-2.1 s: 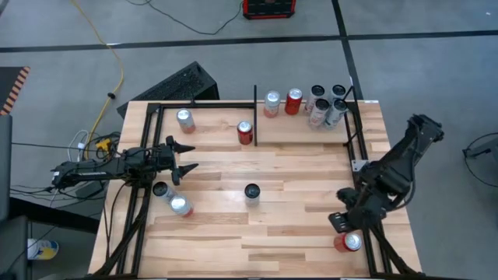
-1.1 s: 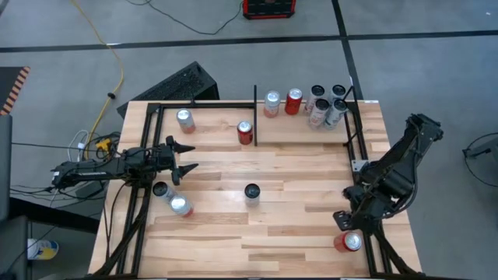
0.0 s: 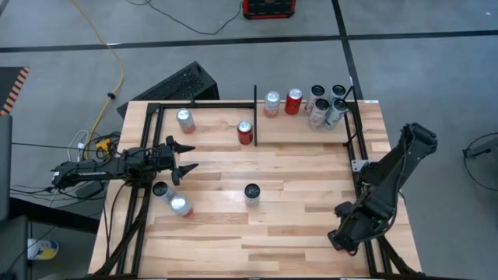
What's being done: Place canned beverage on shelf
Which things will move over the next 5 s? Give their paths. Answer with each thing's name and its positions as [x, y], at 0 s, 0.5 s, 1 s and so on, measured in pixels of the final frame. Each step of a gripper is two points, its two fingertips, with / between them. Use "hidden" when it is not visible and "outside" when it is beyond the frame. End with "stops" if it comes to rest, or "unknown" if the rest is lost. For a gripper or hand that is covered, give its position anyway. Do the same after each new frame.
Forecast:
red soda can: [348, 242] hidden hidden hidden hidden hidden hidden [332, 230] [332, 230] [332, 230] hidden
robot's right gripper: [346, 248]/[364, 240] [348, 249]/[365, 240] [348, 250]/[365, 241] [345, 248]/[362, 239] [343, 247]/[359, 238] [342, 247]/[357, 237] [341, 238]/[354, 228] [326, 213]/[336, 204] [331, 220]/[342, 214] [335, 227]/[352, 220] [328, 232]/[346, 224]

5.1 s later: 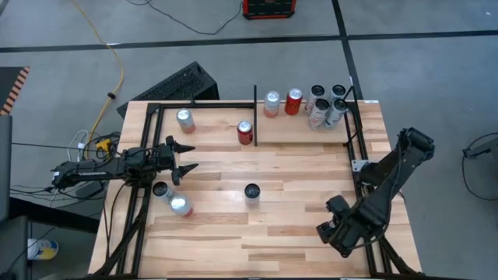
robot's right gripper: [327, 232]/[345, 224] [327, 235]/[345, 226] [326, 234]/[342, 224] [326, 233]/[340, 223] [310, 209]/[321, 196] [296, 163]/[302, 148] [291, 135]/[294, 119] [294, 128]/[296, 112] [296, 130]/[296, 114] [298, 128]/[298, 113] [295, 132]/[295, 117]

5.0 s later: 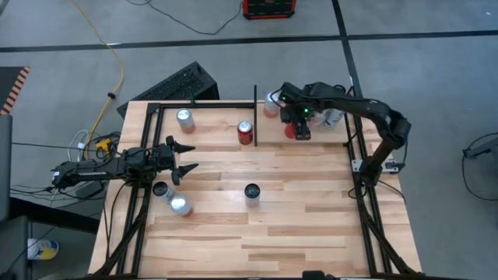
robot's right gripper: [295, 132]/[295, 117] [297, 133]/[297, 118] [296, 130]/[295, 112] [291, 128]/[291, 109] [297, 165]/[301, 148] [296, 164]/[304, 150] [301, 149]/[307, 143] [298, 134]/[298, 134] [299, 130]/[299, 130] stops

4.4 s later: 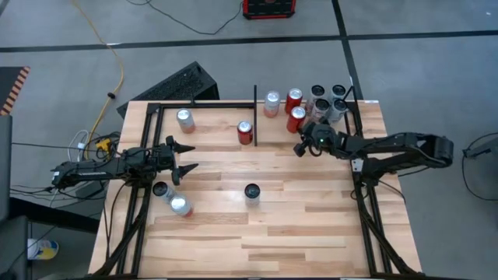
robot's left gripper: [196, 148]/[199, 164] [196, 148]/[199, 164] [196, 148]/[199, 164] [196, 148]/[199, 164] [196, 148]/[199, 164] [196, 148]/[199, 164] [196, 148]/[199, 164] [196, 148]/[199, 164] [196, 151]/[198, 161] [185, 130]/[193, 139] [182, 108]/[195, 115]
robot's right gripper: [297, 129]/[297, 129] [298, 129]/[298, 129] [299, 124]/[299, 124] [299, 122]/[299, 122] [291, 132]/[291, 131] [273, 159]/[274, 159] [256, 186]/[256, 185] [261, 195]/[261, 194] [261, 196]/[261, 195] [280, 174]/[280, 174] [289, 176]/[288, 175]

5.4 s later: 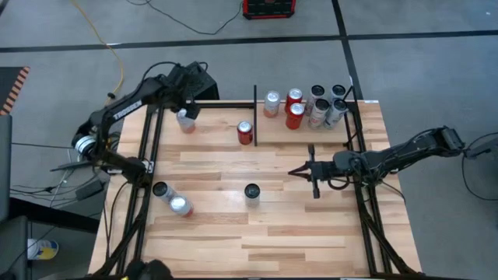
silver and orange can: [186, 121] [187, 120] [187, 117] [186, 118] [186, 118] [185, 119] [188, 126] [206, 137] [229, 145] [255, 145] [275, 138]
robot's left gripper: [179, 106]/[193, 112] [180, 108]/[193, 115] [183, 103]/[196, 110] [181, 103]/[194, 111] [179, 106]/[191, 115] [180, 111]/[191, 120] [181, 114]/[191, 121] [196, 125]/[205, 133] [221, 130]/[228, 142] [253, 138]/[258, 151] [272, 126]/[276, 140]
robot's right gripper: [288, 173]/[288, 173] [288, 174]/[288, 174] [288, 174]/[288, 174] [288, 174]/[288, 174] [288, 175]/[288, 174] [288, 175]/[288, 174] [288, 175]/[288, 174] [288, 175]/[288, 174] [288, 174]/[288, 173] [288, 165]/[288, 164] [294, 162]/[294, 161]

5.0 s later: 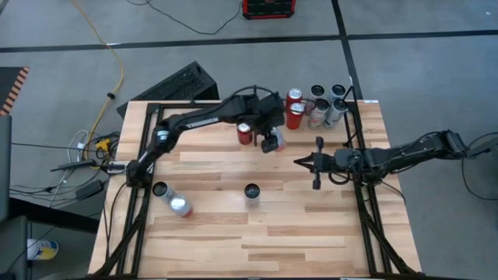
silver and orange can: [275, 138] [272, 126] [270, 127] stops
robot's left gripper: [272, 126]/[276, 140] [267, 113]/[272, 126] [267, 112]/[272, 126] [266, 112]/[271, 126] [267, 112]/[272, 126] [267, 111]/[272, 126] [267, 111]/[273, 125] [267, 110]/[273, 124] [266, 109]/[273, 125] [259, 101]/[267, 118] [219, 100]/[228, 119]
robot's right gripper: [294, 162]/[294, 161] [294, 160]/[294, 160] [294, 160]/[294, 160] [294, 160]/[294, 160] [294, 160]/[294, 160] [294, 160]/[294, 160] [294, 160]/[294, 160] [294, 160]/[294, 160] [294, 160]/[294, 160] [291, 159]/[291, 158] [276, 152]/[276, 152]

